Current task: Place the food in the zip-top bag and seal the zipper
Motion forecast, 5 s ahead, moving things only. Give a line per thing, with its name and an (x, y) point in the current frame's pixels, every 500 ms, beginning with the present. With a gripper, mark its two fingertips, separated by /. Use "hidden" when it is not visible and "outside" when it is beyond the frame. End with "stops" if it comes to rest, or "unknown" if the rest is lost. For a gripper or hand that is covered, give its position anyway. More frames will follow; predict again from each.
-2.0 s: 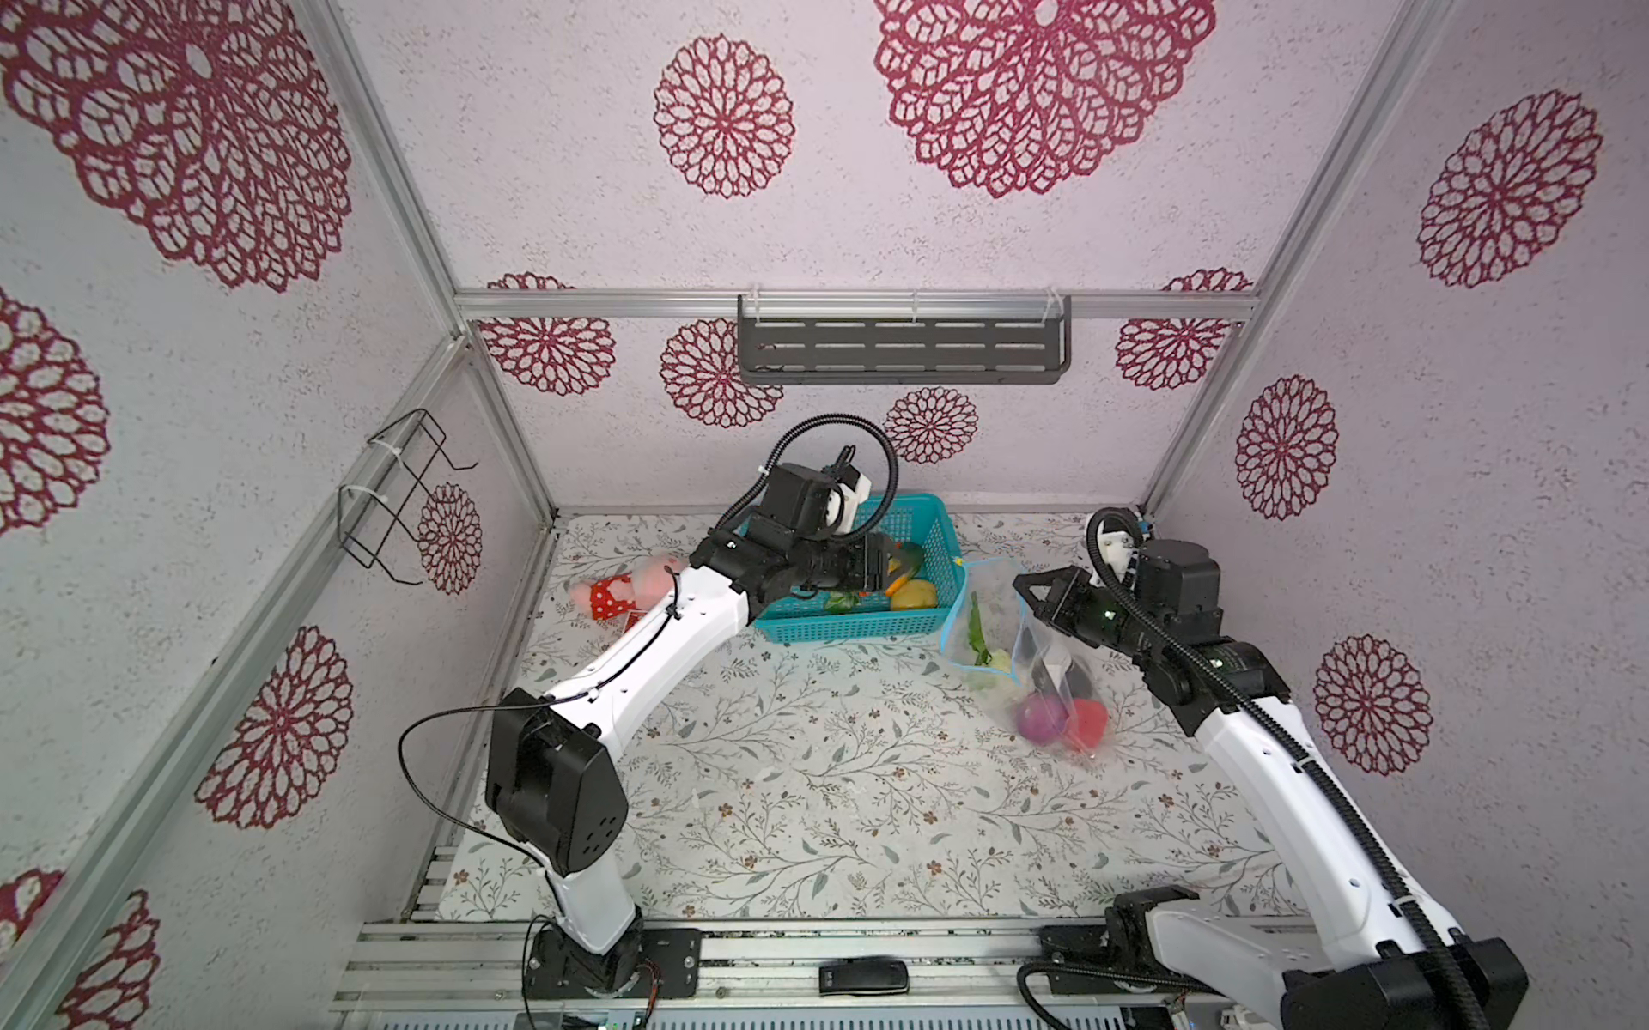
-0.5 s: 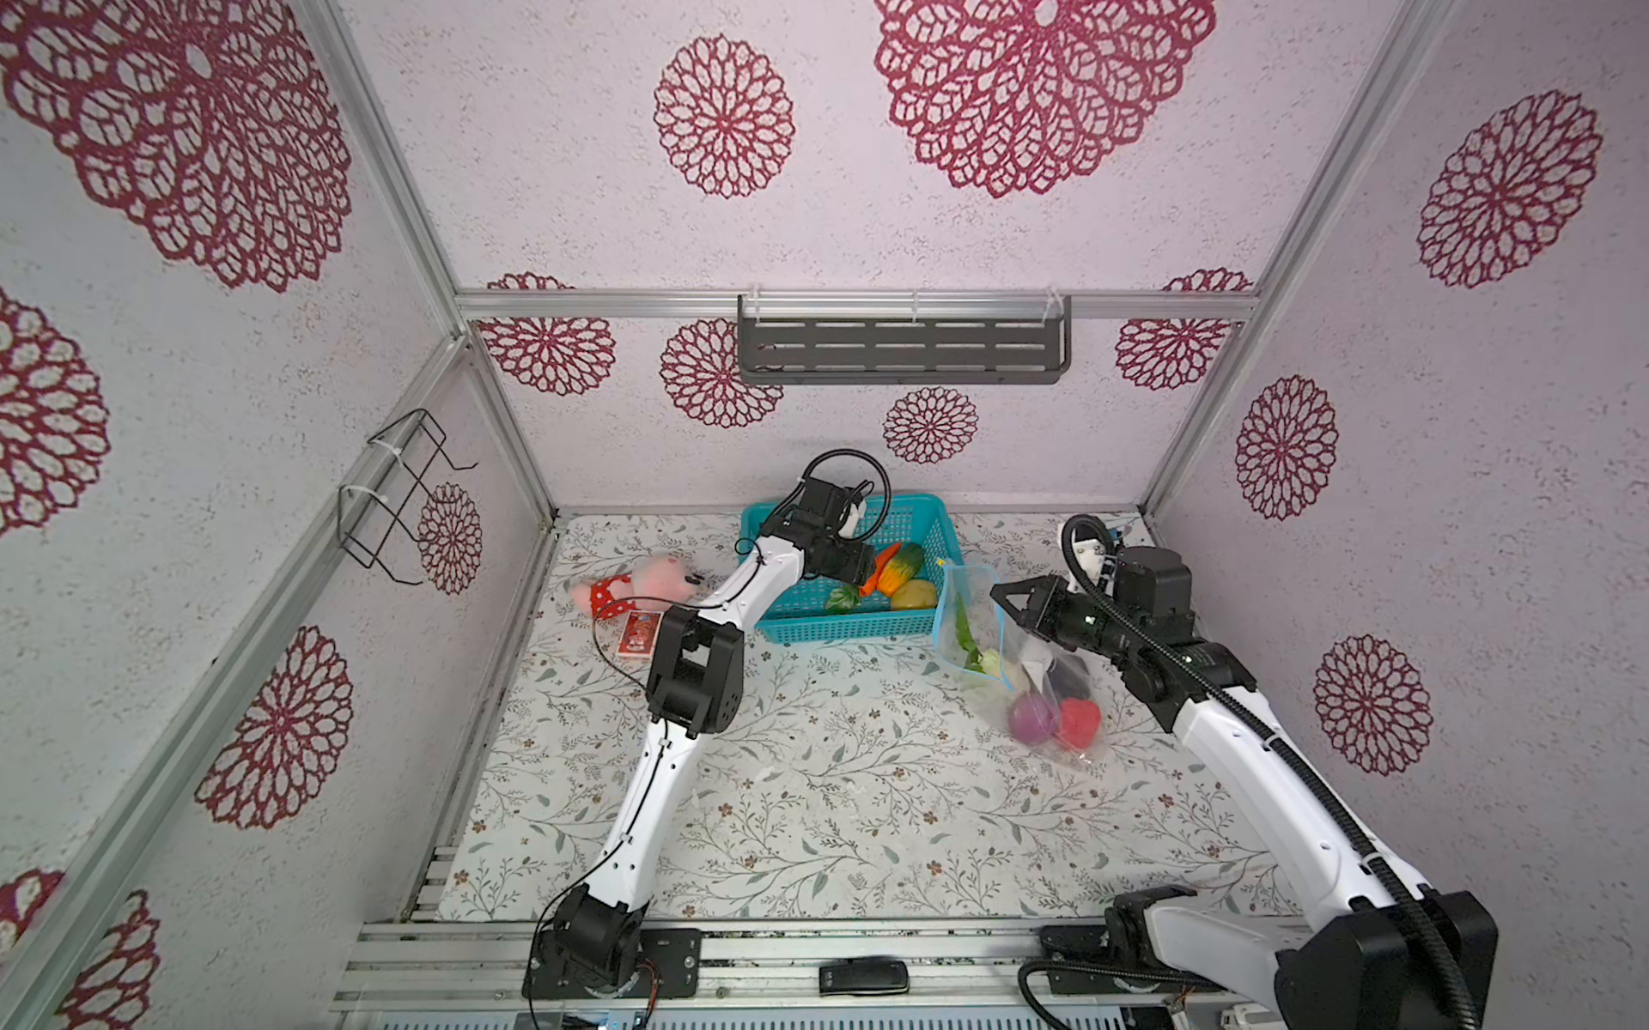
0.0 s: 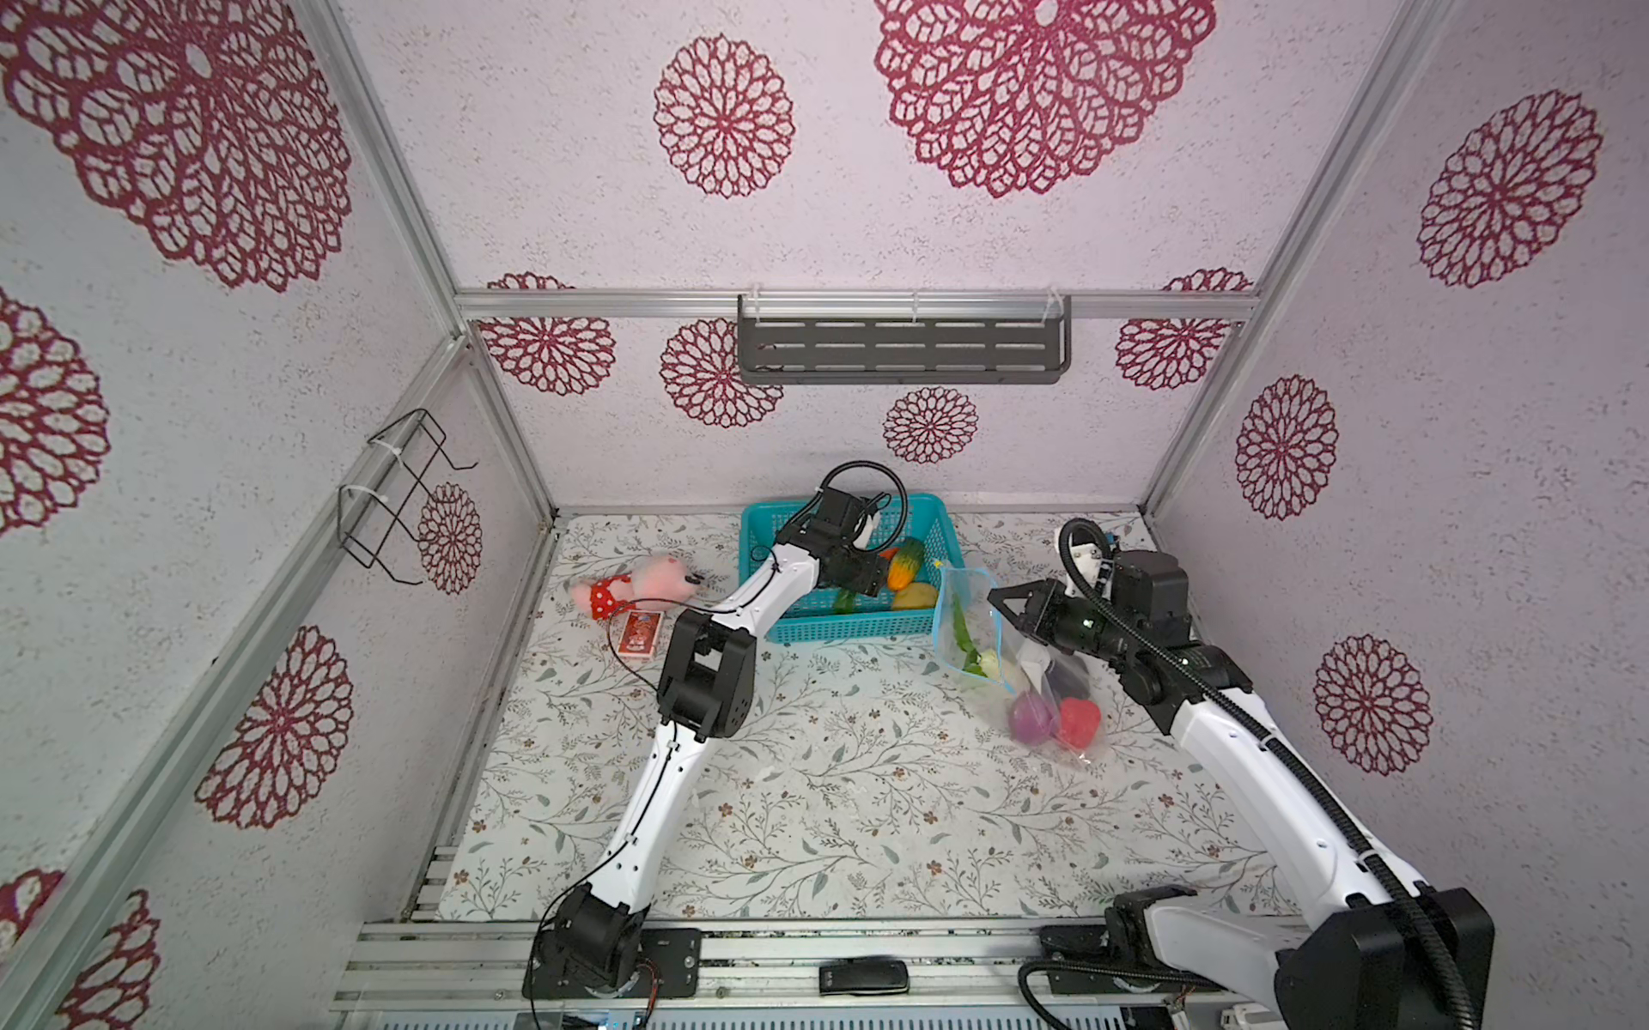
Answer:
orange carrot with green leaves: (863, 582) (858, 579) (850, 554) (874, 569) (893, 617) (909, 632) (924, 631) (938, 635) (963, 650) stops
robot's left gripper: (850, 570)/(884, 579) (848, 580)/(866, 585) (839, 553)/(857, 557) (853, 562)/(872, 566) (877, 625)/(898, 630) (895, 635)/(916, 642) (913, 630)/(934, 636) (932, 630)/(953, 635) (934, 628)/(965, 636) (913, 616)/(952, 627) (858, 539)/(898, 538)

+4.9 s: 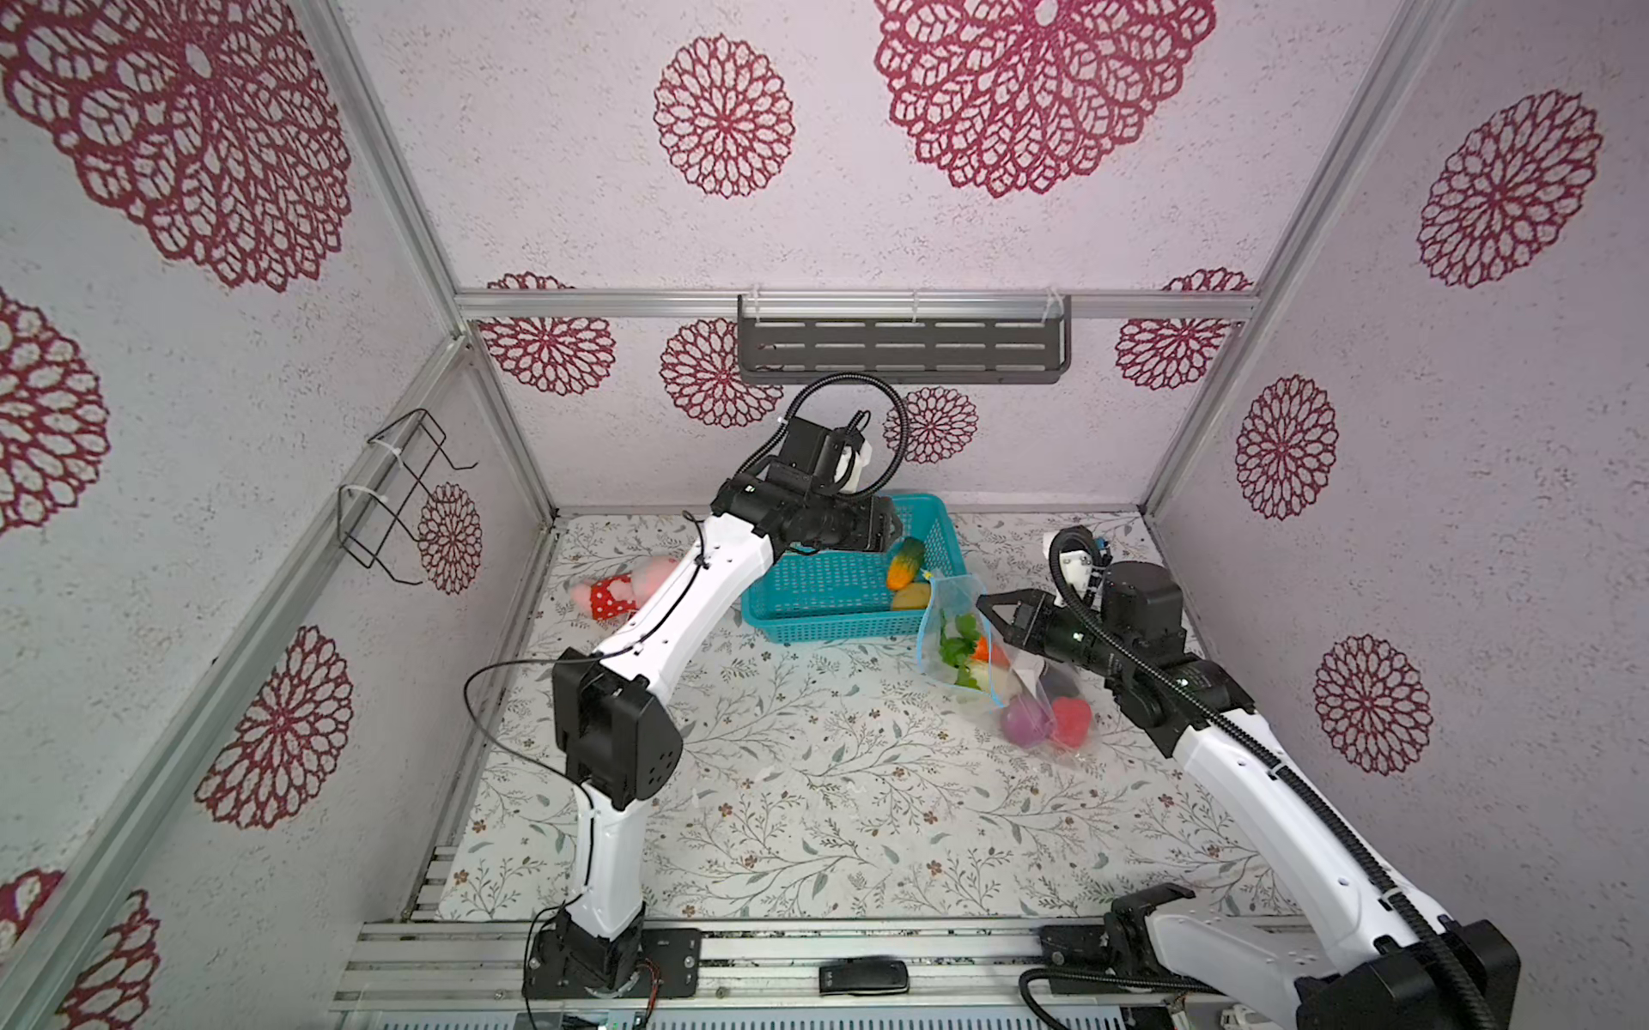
green and yellow toy papaya: (904, 564) (904, 564) (904, 564) (902, 562) (897, 560) (893, 557) (888, 559) (880, 562) (873, 562) (896, 582) (924, 615)
robot's left gripper: (860, 531)/(901, 532) (864, 554)/(901, 560) (880, 541)/(916, 549) (886, 541)/(931, 552) (885, 557)/(926, 563) (874, 563)/(903, 565) (865, 573)/(885, 576) (859, 577)/(876, 579) (851, 583)/(867, 585) (865, 589)/(883, 593) (890, 667)/(906, 672)

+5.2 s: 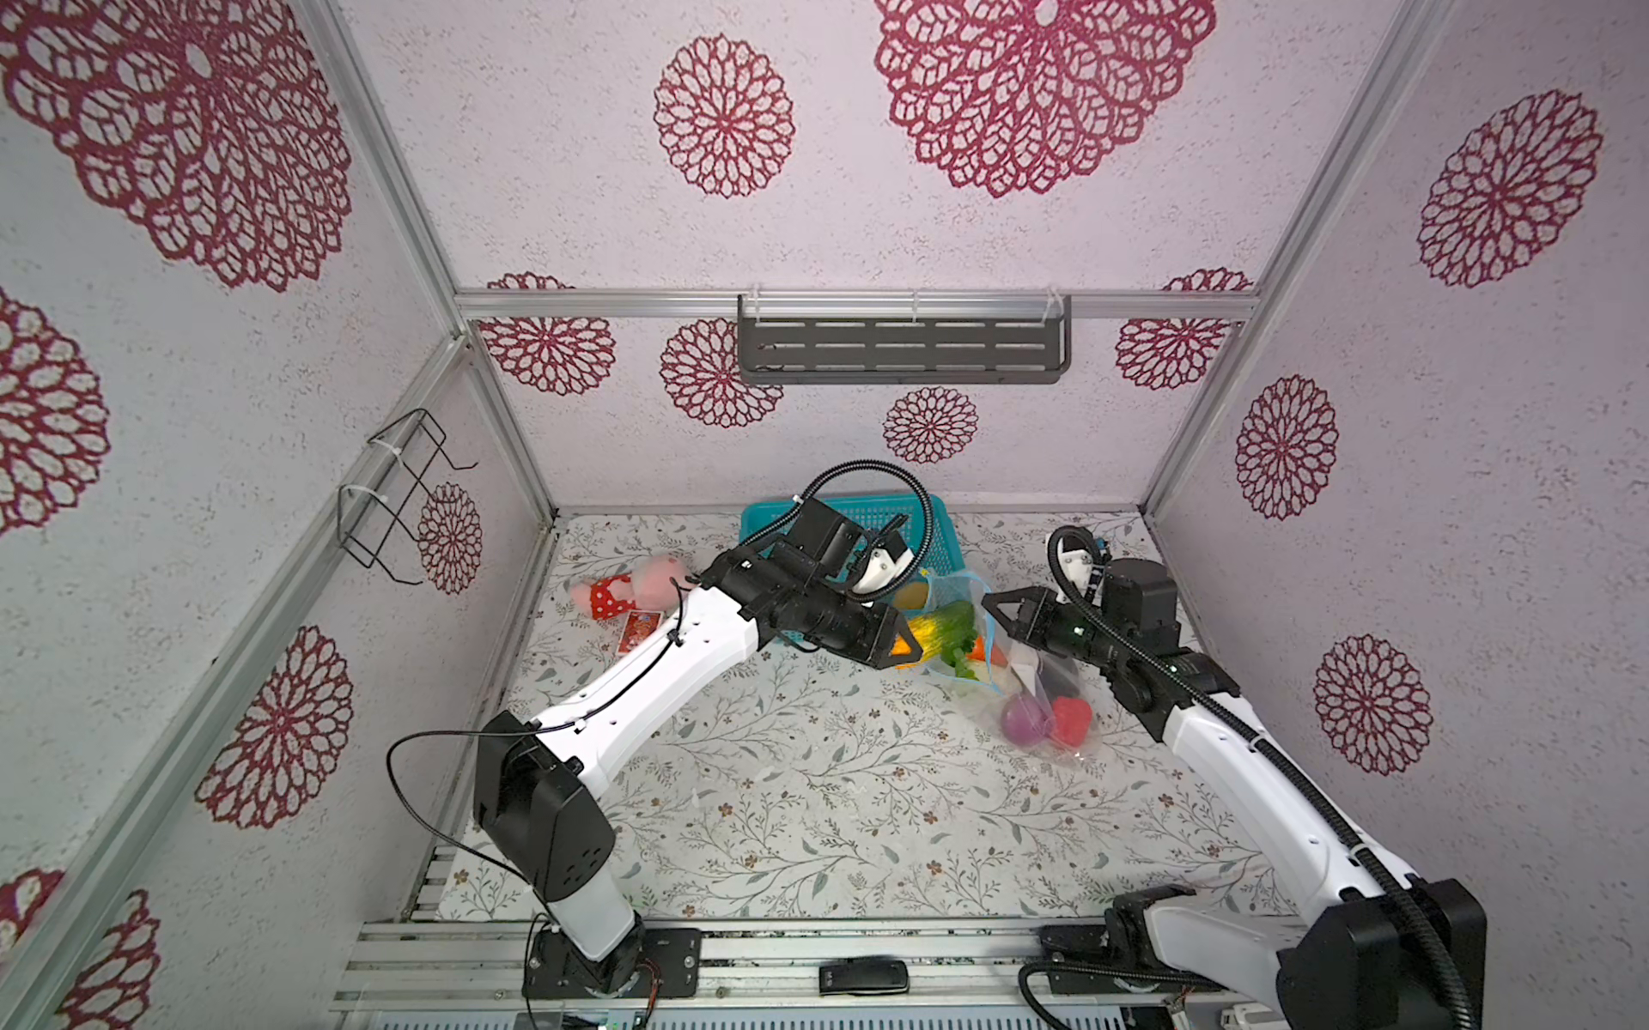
green and yellow toy papaya: (935, 631) (948, 633) (953, 633) (959, 639) (964, 641) (965, 643) (968, 645) (973, 652) (981, 662) (989, 675) (1000, 703)
robot's left gripper: (902, 652)/(919, 657) (919, 654)/(937, 658) (934, 644)/(951, 647) (943, 649)/(960, 652) (949, 650)/(967, 653) (951, 653)/(971, 656) (954, 651)/(974, 654) (956, 652)/(977, 655) stops

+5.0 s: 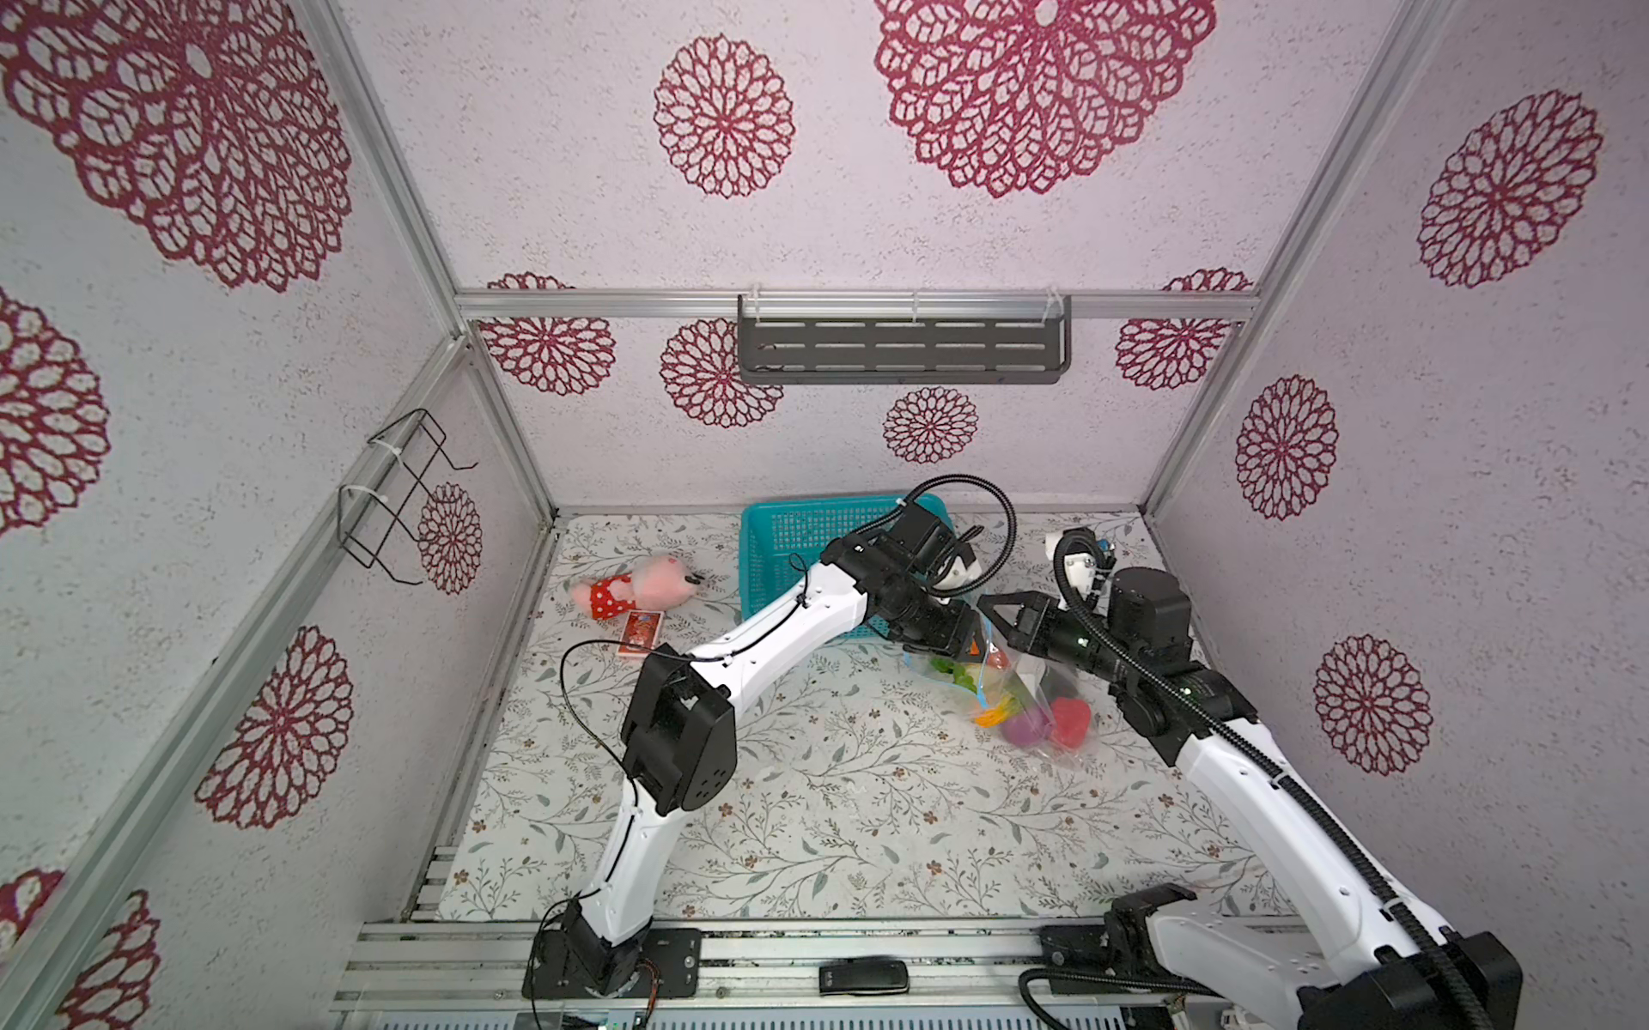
yellow-brown toy potato: hidden hidden (915, 595) (915, 595) (915, 595) (912, 597) (910, 598) (907, 600) (892, 602) (881, 603) (876, 603)
robot's left gripper: (957, 654)/(987, 659) (940, 621)/(974, 629) (863, 547)/(903, 548) (870, 559)/(906, 557) (874, 570)/(911, 568) (892, 580)/(931, 585) (892, 594)/(933, 604) (890, 593)/(924, 605) (880, 583)/(907, 592) (859, 585)/(893, 595) (859, 585)/(910, 603)

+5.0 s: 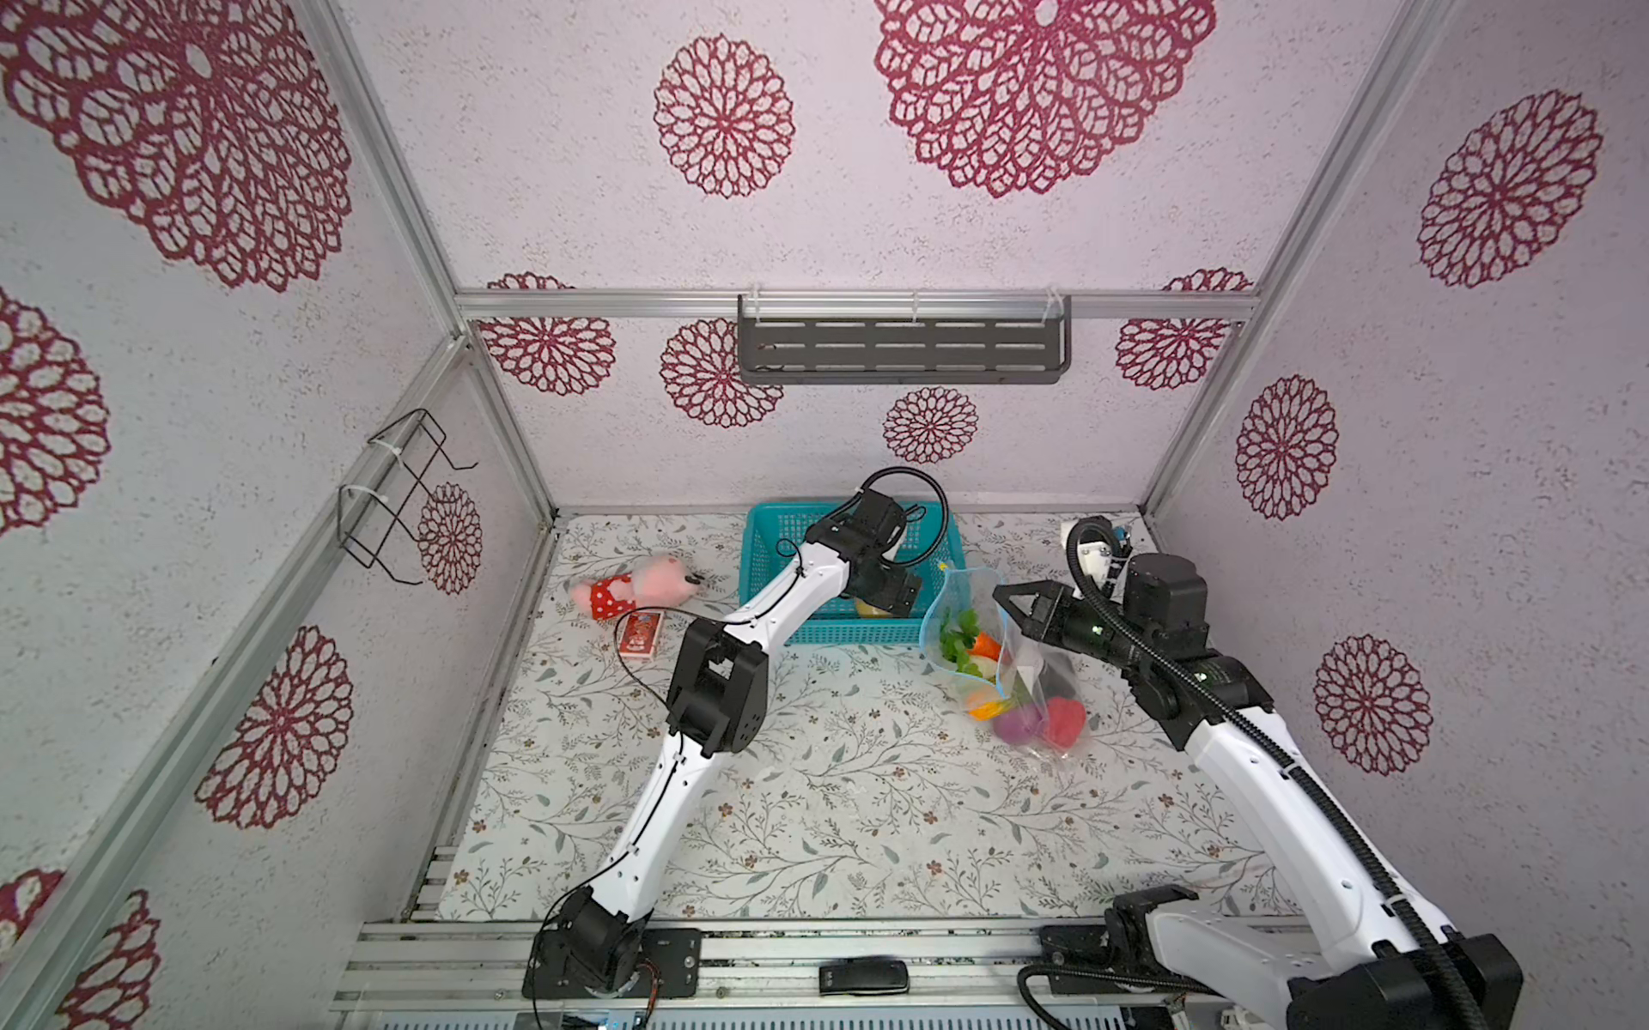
yellow-brown toy potato: (876, 603) (873, 603) (873, 605) (871, 605) (864, 605) (861, 605) (861, 605) (861, 605) (862, 594) (875, 578) (909, 570)
robot's left gripper: (859, 585)/(910, 603) (858, 591)/(904, 608) (860, 591)/(895, 604) (857, 589)/(891, 599) (836, 586)/(878, 597) (835, 590)/(885, 609) (837, 597)/(880, 614) (838, 598)/(875, 612) (841, 576)/(881, 588) (848, 575)/(890, 589) (871, 574)/(917, 593)

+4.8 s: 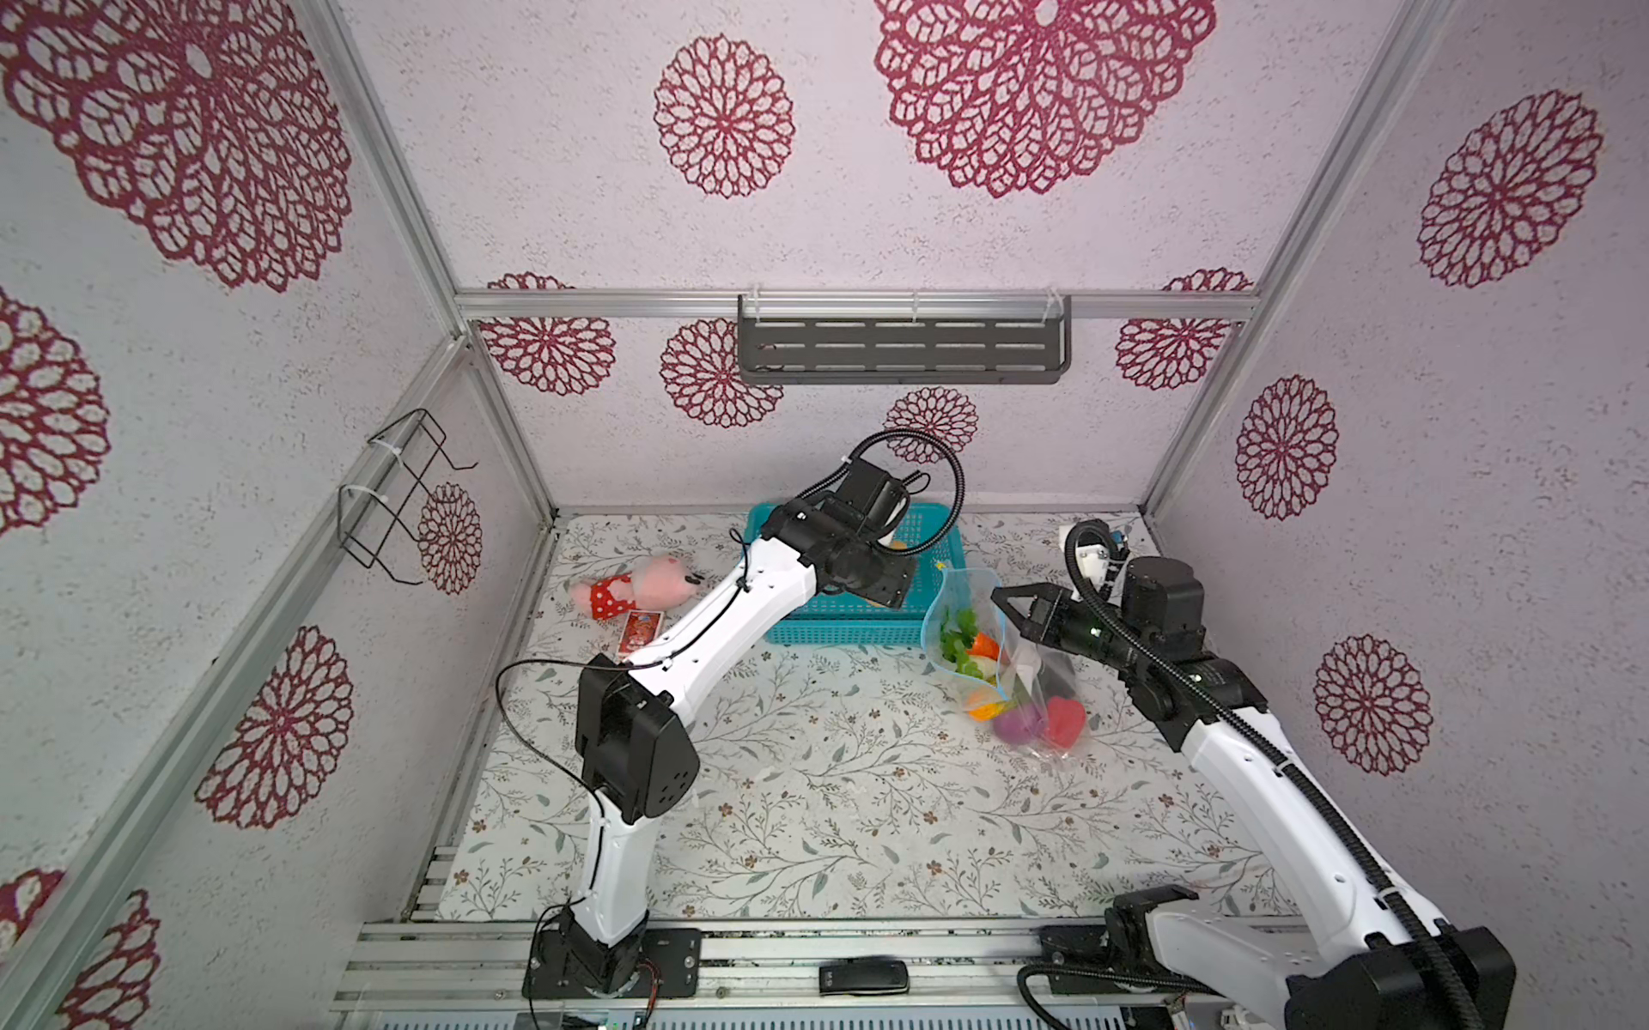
yellow-brown toy potato: (894, 564) (931, 579) (952, 588) (958, 591) (959, 594) (960, 600) (961, 605) (961, 607) (961, 608) (961, 608) (953, 623)
robot's left gripper: (860, 571)/(904, 587) (894, 584)/(941, 606) (921, 599)/(967, 624) (929, 603)/(973, 628) (929, 611)/(973, 635) (930, 615)/(973, 640) (930, 620)/(973, 643) (930, 621)/(973, 646) (930, 623)/(972, 647) (929, 623)/(971, 647) (918, 634)/(960, 658)

